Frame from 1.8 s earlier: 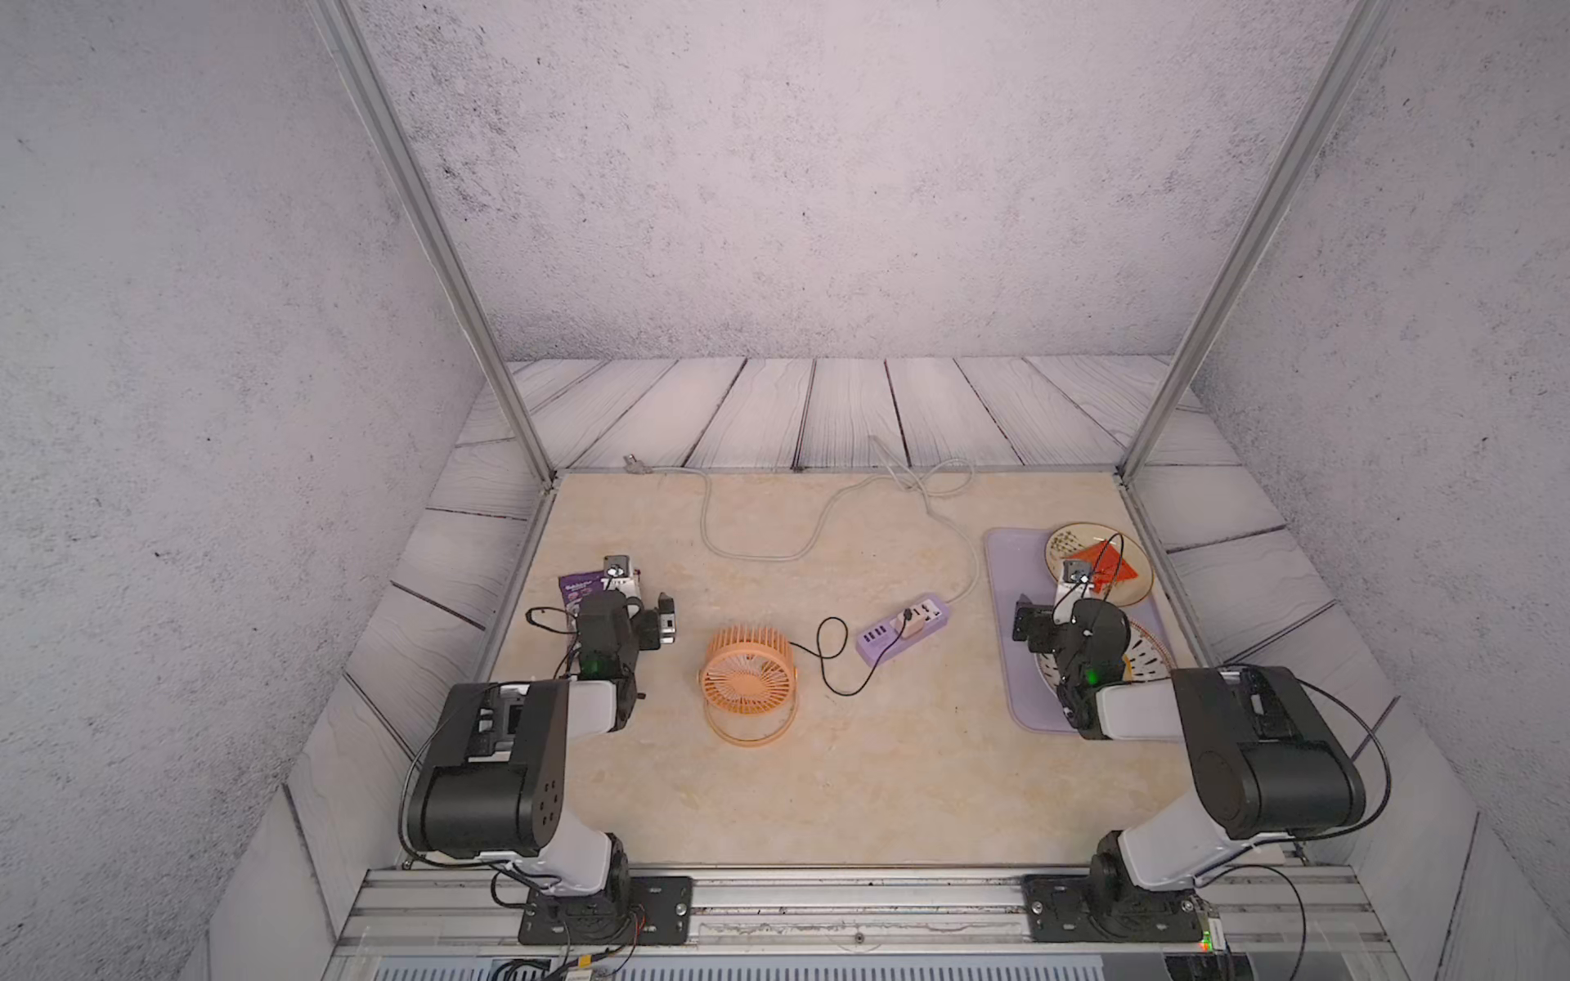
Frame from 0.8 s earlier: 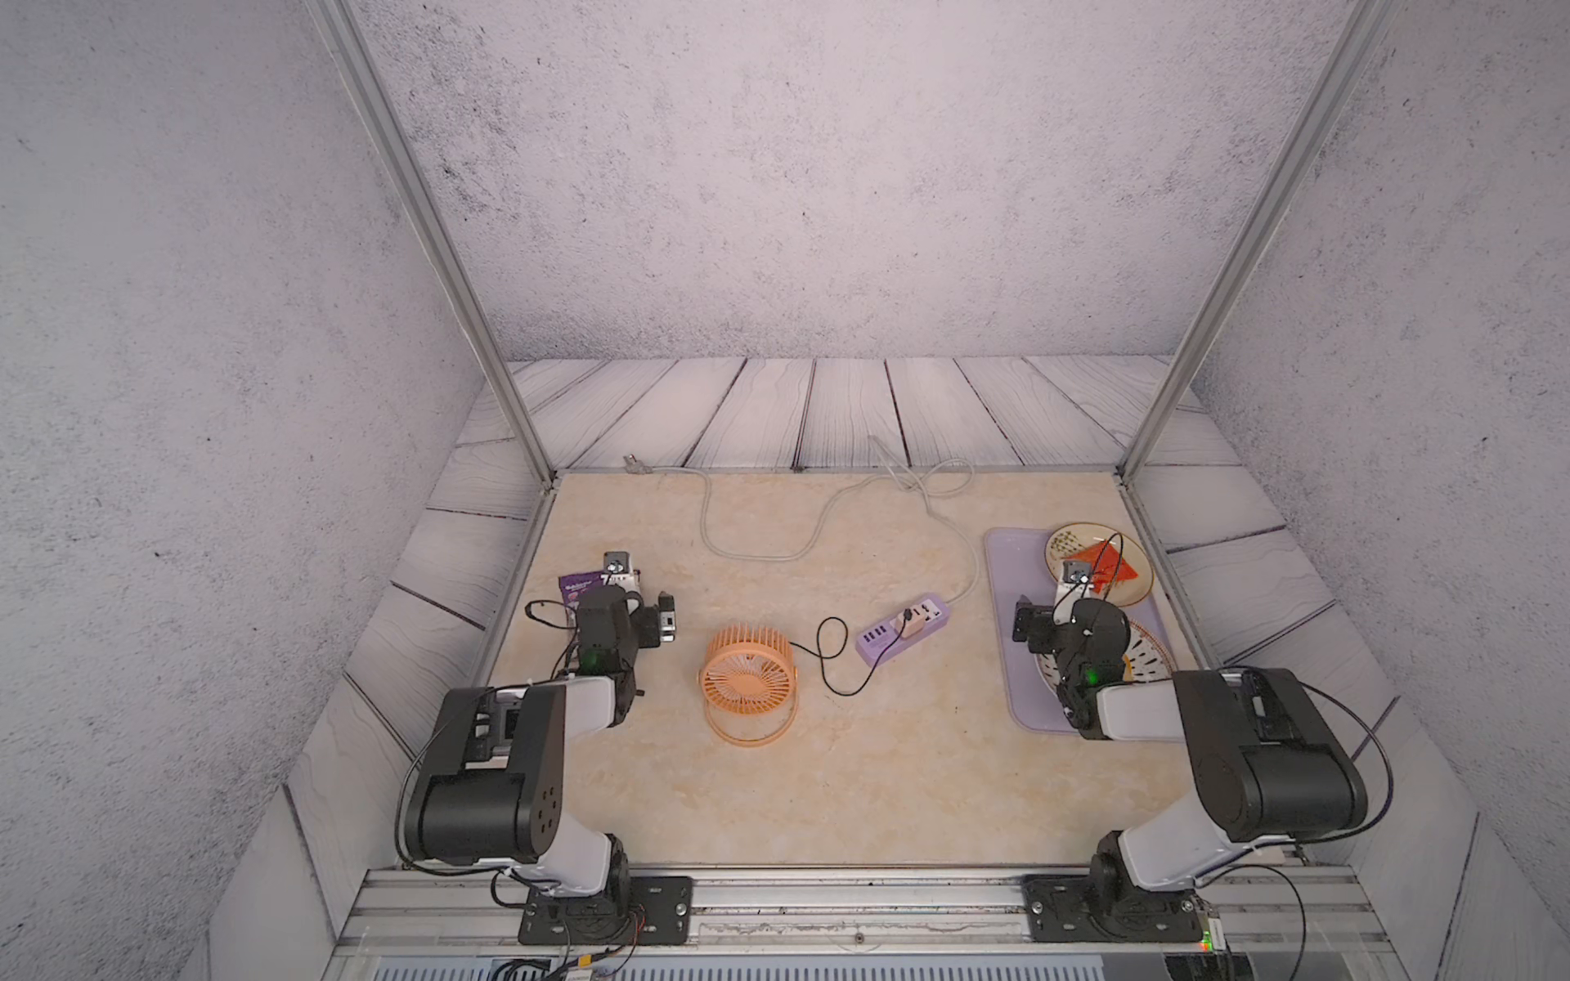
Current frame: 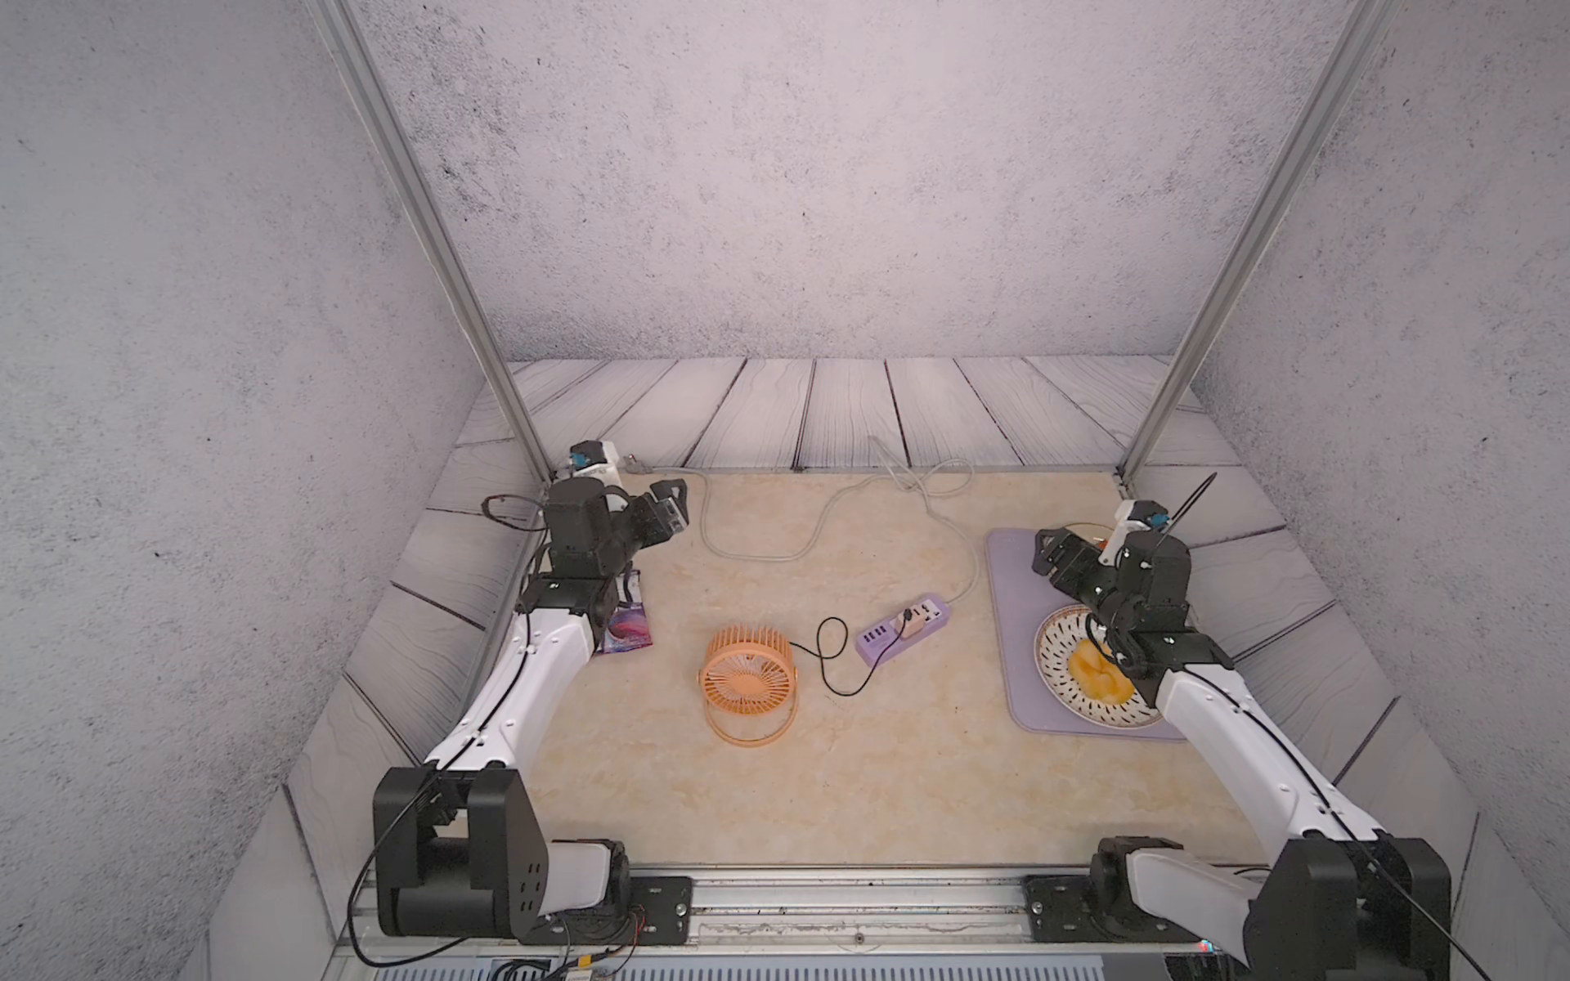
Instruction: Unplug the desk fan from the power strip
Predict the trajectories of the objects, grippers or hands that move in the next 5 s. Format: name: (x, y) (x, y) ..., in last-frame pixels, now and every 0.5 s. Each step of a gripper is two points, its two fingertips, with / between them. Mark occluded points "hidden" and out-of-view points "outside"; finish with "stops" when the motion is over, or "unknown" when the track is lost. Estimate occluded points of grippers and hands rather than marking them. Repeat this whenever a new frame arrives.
robot's left gripper: (639, 501)/(684, 484) (788, 546)/(830, 548) (832, 605)/(872, 614) (851, 625)/(891, 641) (862, 639)/(894, 657) (875, 656)/(900, 677) (867, 674)/(895, 700) stops
robot's right gripper: (1039, 533)/(1086, 561) (1008, 584)/(1046, 610) (998, 601)/(1034, 624) (997, 604)/(1034, 627) (997, 607)/(1034, 629) (996, 610)/(1034, 632) (991, 630)/(1029, 652) (980, 642)/(1019, 661) (952, 644)/(994, 656) (944, 651)/(987, 659) (938, 663)/(982, 666)

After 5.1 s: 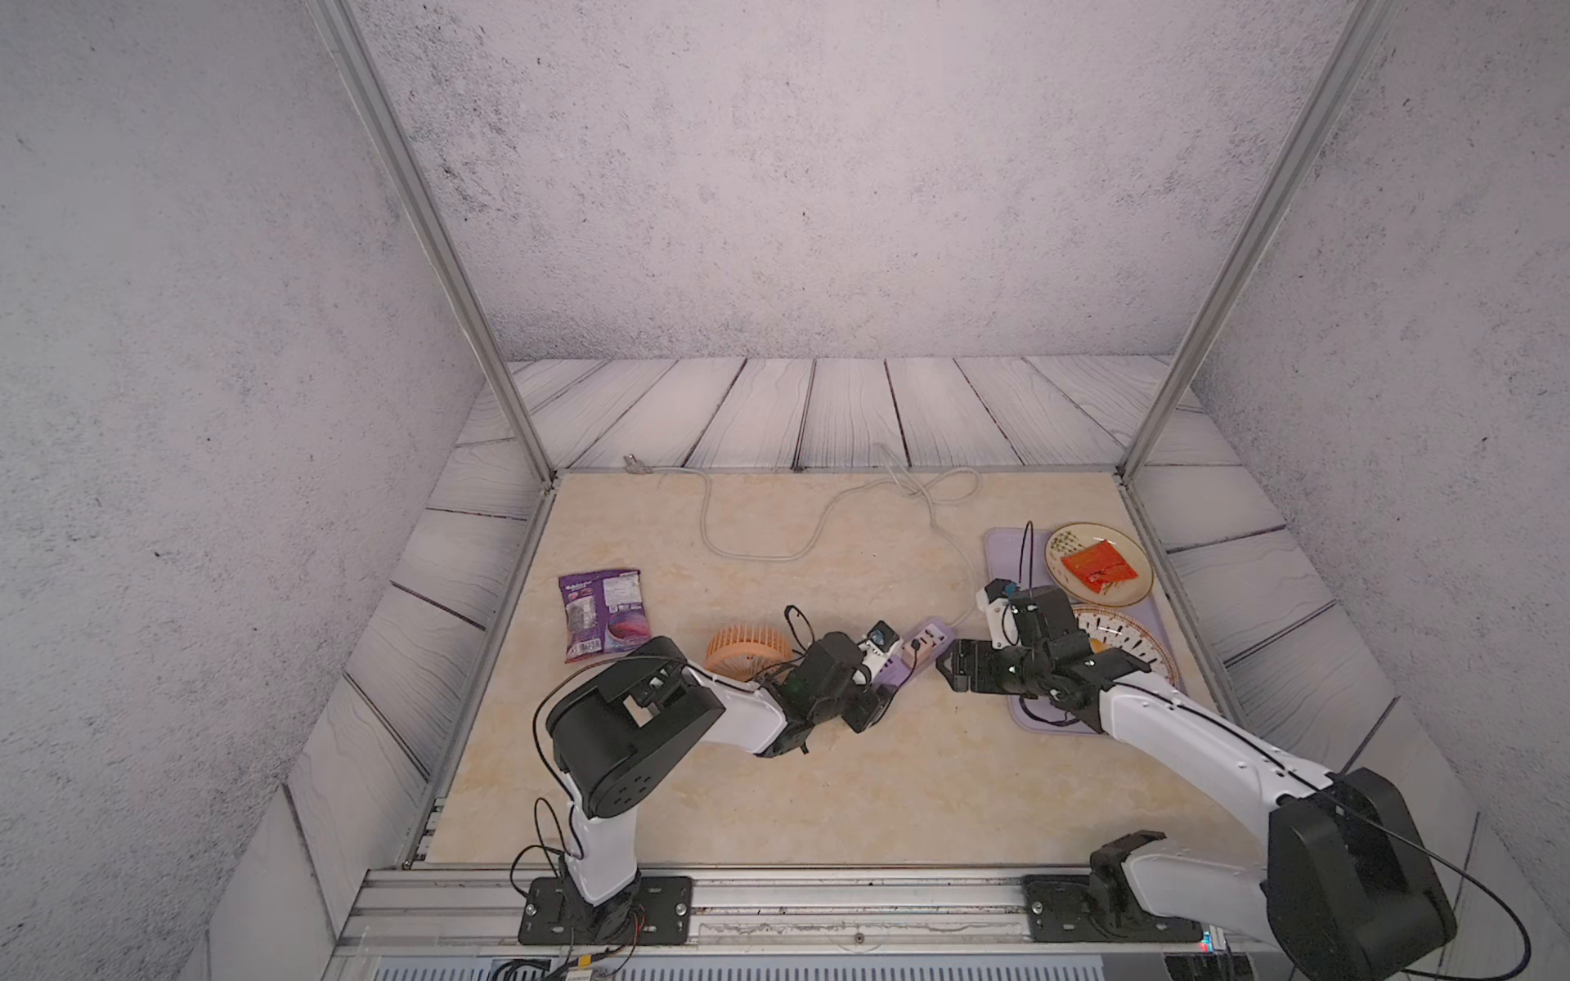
robot's right gripper: (938, 662)/(982, 665) (939, 661)/(984, 664) (935, 667)/(979, 668) (929, 672)/(972, 671) (929, 672)/(971, 671) (925, 678)/(965, 673) (925, 688)/(964, 676) (915, 679)/(953, 663) (912, 669)/(949, 654) stops

